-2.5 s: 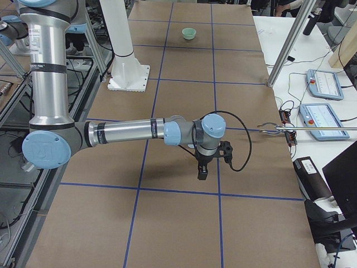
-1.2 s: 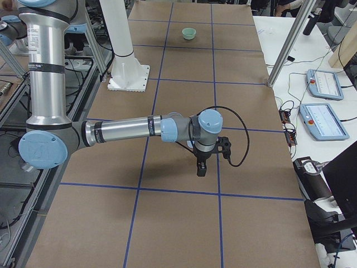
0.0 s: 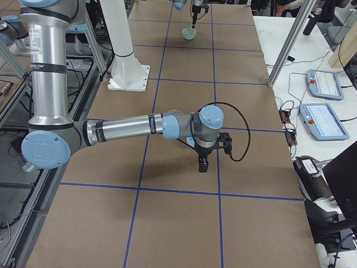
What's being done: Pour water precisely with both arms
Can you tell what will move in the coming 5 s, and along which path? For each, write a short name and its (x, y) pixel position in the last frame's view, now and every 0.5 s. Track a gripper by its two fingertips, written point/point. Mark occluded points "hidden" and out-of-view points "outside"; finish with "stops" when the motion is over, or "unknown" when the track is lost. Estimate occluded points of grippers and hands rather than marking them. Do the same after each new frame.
light green bowl: (189, 33) (191, 34) (192, 35) (194, 47) (194, 58) (192, 69) (190, 79) stops
robot's left gripper: (193, 25)/(192, 29) (192, 30)/(192, 34) (192, 33)/(192, 33) (196, 39)/(196, 39) (191, 59)/(191, 59) (189, 72)/(189, 72) (188, 73)/(189, 75) (191, 62)/(193, 68) (190, 53)/(193, 58) stops
robot's right gripper: (199, 153)/(201, 170) (199, 152)/(201, 169) (198, 151)/(201, 169) (198, 151)/(201, 168) (199, 150)/(202, 167) (198, 151)/(201, 168) (198, 152)/(201, 169) (197, 148)/(201, 164) (191, 136)/(198, 151) (187, 127)/(194, 140) (184, 134)/(193, 144)

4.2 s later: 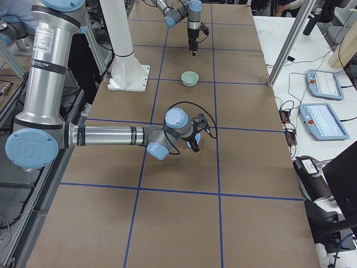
light blue cup: (193, 140) (193, 140) (193, 140) (193, 140) (193, 140) (194, 137) (197, 128) (199, 115) (197, 97) (195, 78) (193, 75)
robot's left gripper: (191, 52)/(194, 57) (191, 51)/(194, 56) (191, 51)/(194, 56) (191, 51)/(194, 56) (191, 51)/(194, 56) (192, 51)/(195, 56) (192, 50)/(195, 55) (196, 44)/(199, 48) (199, 36)/(201, 40) stops
robot's right gripper: (190, 131)/(196, 145) (185, 129)/(193, 141) (183, 134)/(193, 145) (183, 135)/(192, 146) (187, 134)/(197, 145) (189, 134)/(198, 145) (191, 133)/(198, 141) (199, 113)/(206, 120) (201, 93)/(207, 99) (193, 76)/(199, 80) (189, 75)/(194, 77)

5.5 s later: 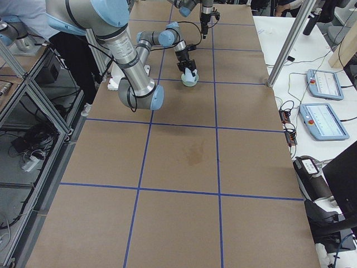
light blue cup: (190, 75) (190, 74) (189, 72) (189, 71) (189, 71) (189, 70) (190, 72) (196, 83) (203, 94) (205, 111) (207, 128)
robot's right gripper: (187, 77)/(194, 77) (185, 79)/(193, 77) (186, 78)/(193, 74) (185, 75)/(193, 71) (186, 75)/(194, 70) (185, 75)/(193, 70) (186, 76)/(193, 72) (192, 82)/(198, 84) (201, 95)/(206, 100) (204, 120)/(208, 128) (209, 133)/(210, 143)

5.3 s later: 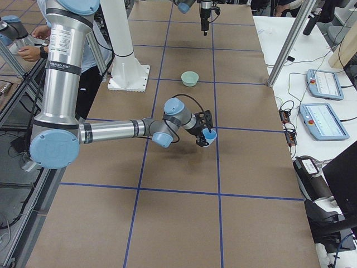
light blue cup: (209, 137) (197, 142) (192, 146) (190, 149) stops
robot's left gripper: (202, 33)/(205, 37) (202, 33)/(205, 37) (202, 33)/(205, 37) (202, 33)/(204, 37) (202, 33)/(205, 37) (202, 33)/(204, 37) (198, 42)/(200, 47) (190, 58)/(192, 65) (187, 66)/(188, 73) (187, 70)/(188, 76) (188, 74)/(188, 75)
robot's right gripper: (205, 134)/(206, 144) (193, 136)/(195, 146) (191, 143)/(192, 153) (190, 144)/(192, 157) (189, 142)/(192, 156) (189, 141)/(192, 156) (195, 139)/(197, 154) (206, 140)/(209, 155) (211, 138)/(216, 155) stops

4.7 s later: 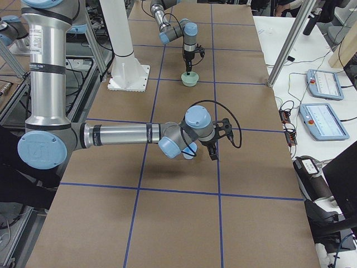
light green bowl: (190, 79) (193, 74) (194, 54) (195, 39) (195, 29) stops
robot's left gripper: (187, 72)/(188, 77) (190, 72)/(190, 72) (195, 52)/(195, 52) (193, 33)/(193, 33) (195, 26)/(195, 26) (194, 27)/(194, 27) (195, 23)/(195, 26) (199, 11)/(198, 15) (200, 2)/(199, 5) stops
robot's right gripper: (211, 139)/(215, 156) (211, 136)/(215, 153) (211, 135)/(216, 152) (211, 136)/(216, 153) (212, 135)/(216, 152) (211, 135)/(216, 152) (213, 134)/(218, 151) (214, 138)/(218, 155) (209, 147)/(211, 164) (207, 148)/(207, 166) (203, 154)/(204, 173)

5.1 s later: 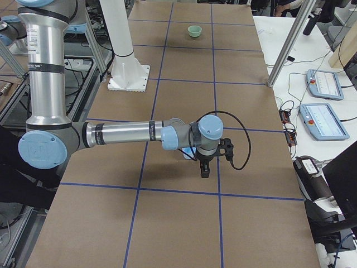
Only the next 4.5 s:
robot's left gripper: (199, 1)/(198, 5) (200, 1)/(200, 5) (199, 0)/(199, 5) (199, 0)/(200, 5) (197, 1)/(198, 5) outside/(198, 1) outside outside outside/(191, 0) outside/(190, 0)

